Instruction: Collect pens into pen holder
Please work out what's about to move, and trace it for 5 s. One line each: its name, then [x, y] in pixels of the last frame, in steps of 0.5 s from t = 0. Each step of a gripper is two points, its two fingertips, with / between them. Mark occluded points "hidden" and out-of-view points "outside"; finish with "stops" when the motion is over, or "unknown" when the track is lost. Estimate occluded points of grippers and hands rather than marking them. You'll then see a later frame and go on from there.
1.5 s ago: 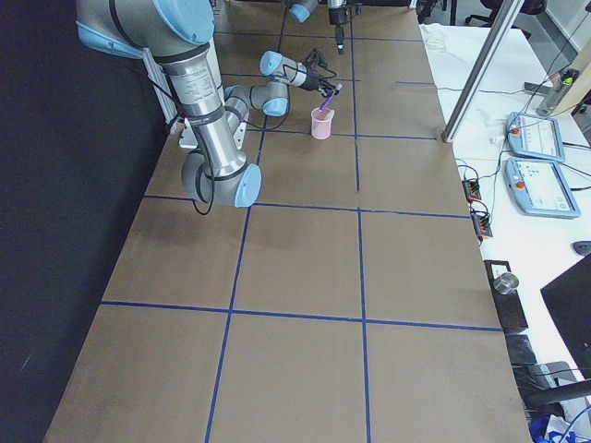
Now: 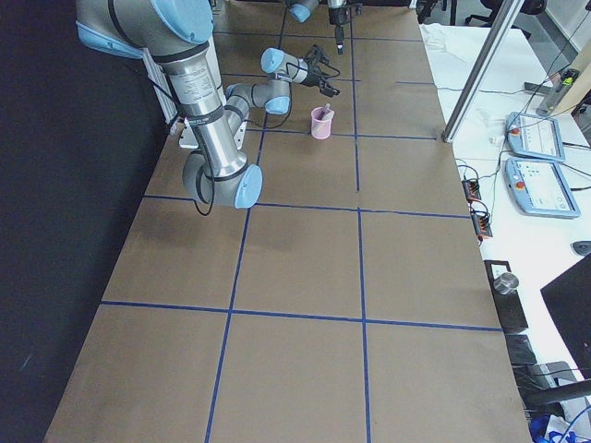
robot's left gripper: [341, 52]/[340, 56] [345, 37]/[344, 40] [352, 16]/[350, 22] outside outside outside outside outside stops
robot's right gripper: [329, 78]/[339, 92] [339, 79]/[349, 95] [353, 115]/[361, 132] [354, 175]/[364, 193] [344, 238]/[349, 268] [333, 273]/[336, 306] [331, 286]/[331, 320] [327, 292]/[326, 327] stops

